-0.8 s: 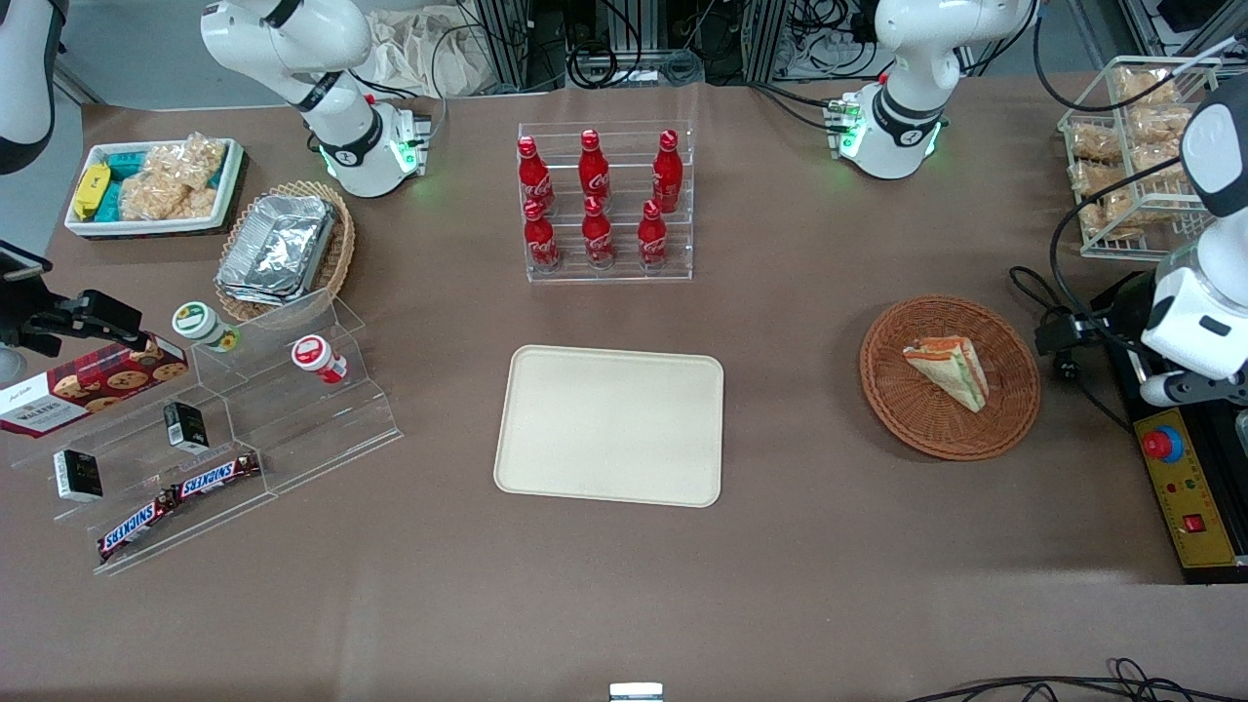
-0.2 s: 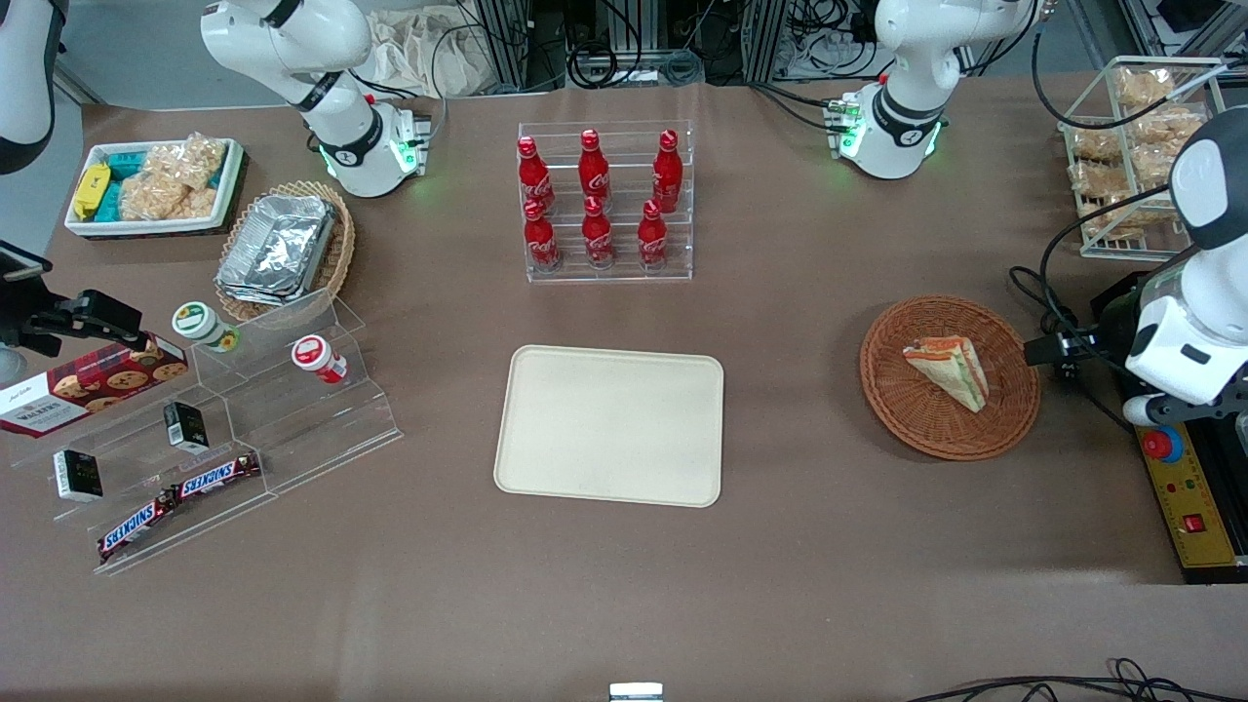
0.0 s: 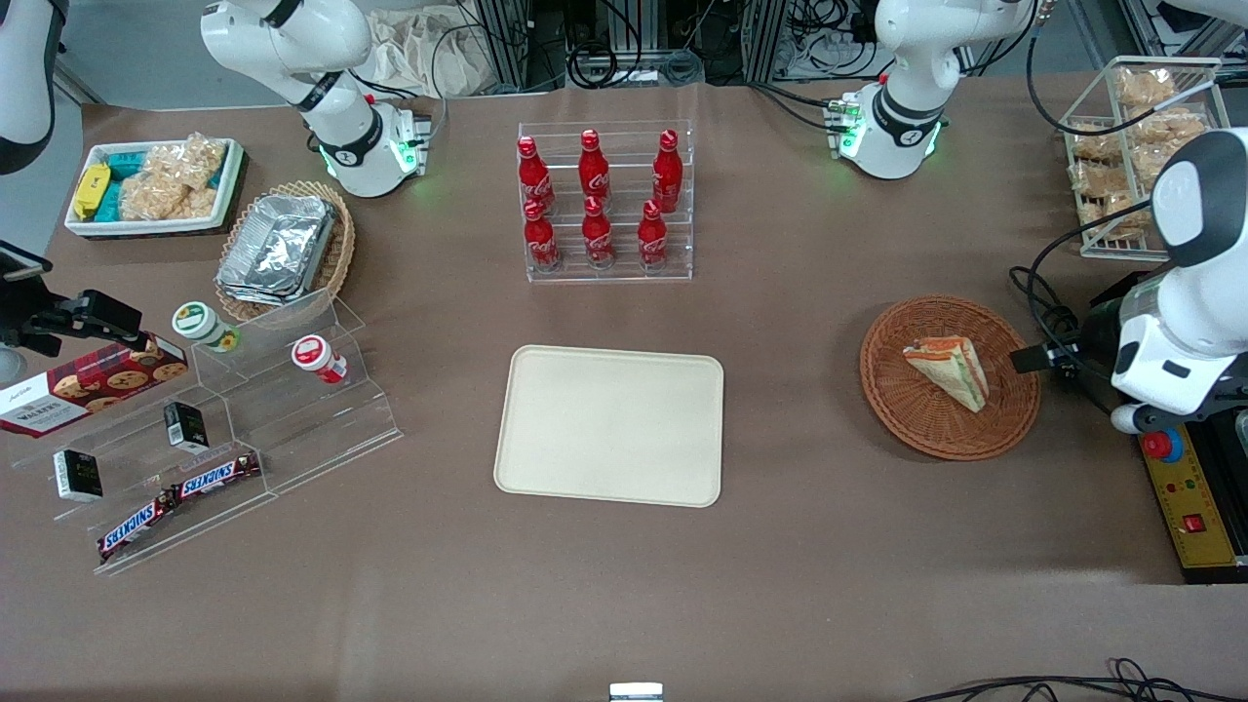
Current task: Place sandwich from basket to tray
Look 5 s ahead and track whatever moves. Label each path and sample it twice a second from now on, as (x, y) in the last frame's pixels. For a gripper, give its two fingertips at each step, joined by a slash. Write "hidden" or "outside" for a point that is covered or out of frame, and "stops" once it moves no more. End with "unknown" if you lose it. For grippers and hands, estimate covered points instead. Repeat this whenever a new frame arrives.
wrapped triangular sandwich: (950, 369) (950, 369) (950, 369) (950, 369) (949, 369) (925, 381) (900, 392) (854, 407) (724, 432) hidden hidden
gripper: (1019, 374)/(1081, 353) (986, 402)/(1024, 364) (956, 398)/(985, 360) (955, 389)/(983, 351) (944, 388)/(970, 352) (952, 385)/(960, 373) (950, 387)/(958, 378) (850, 408)/(860, 401) (701, 435)/(712, 433) (673, 423)/(683, 421) (667, 423)/(697, 420)

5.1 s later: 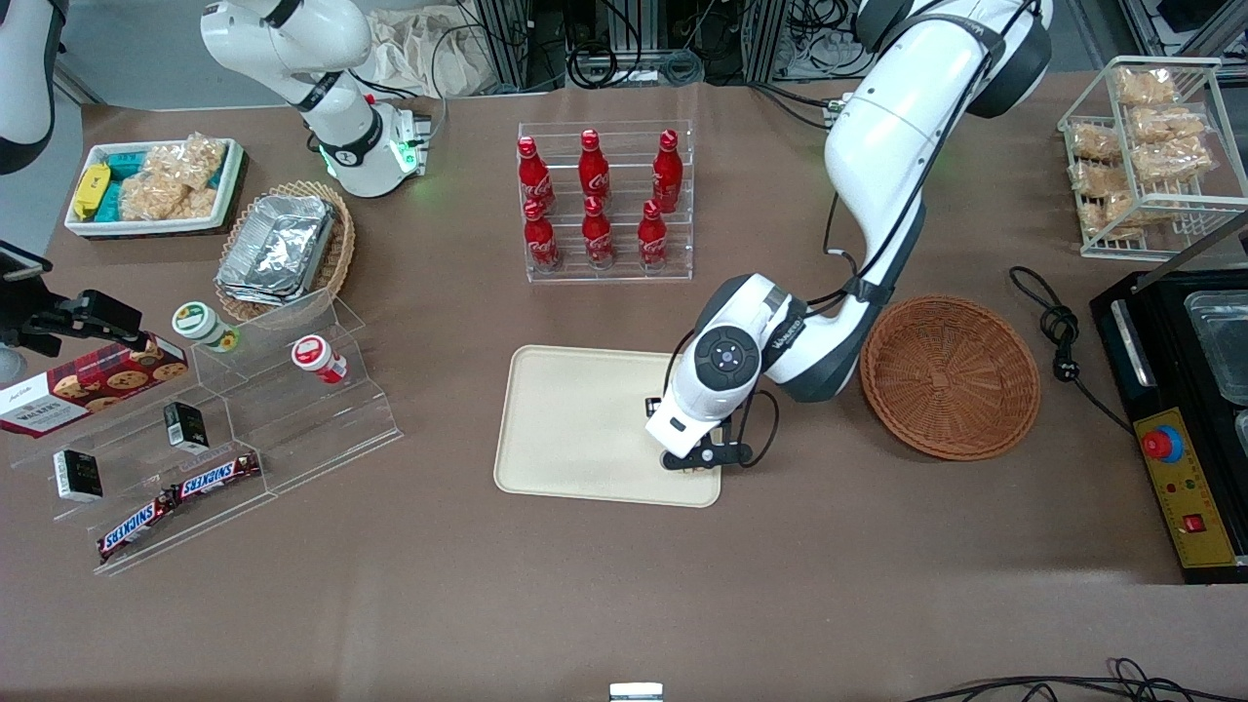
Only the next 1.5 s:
gripper: (666, 424)/(704, 419) (758, 431)/(820, 417) (948, 406)/(1019, 387) (1042, 368)/(1113, 357)

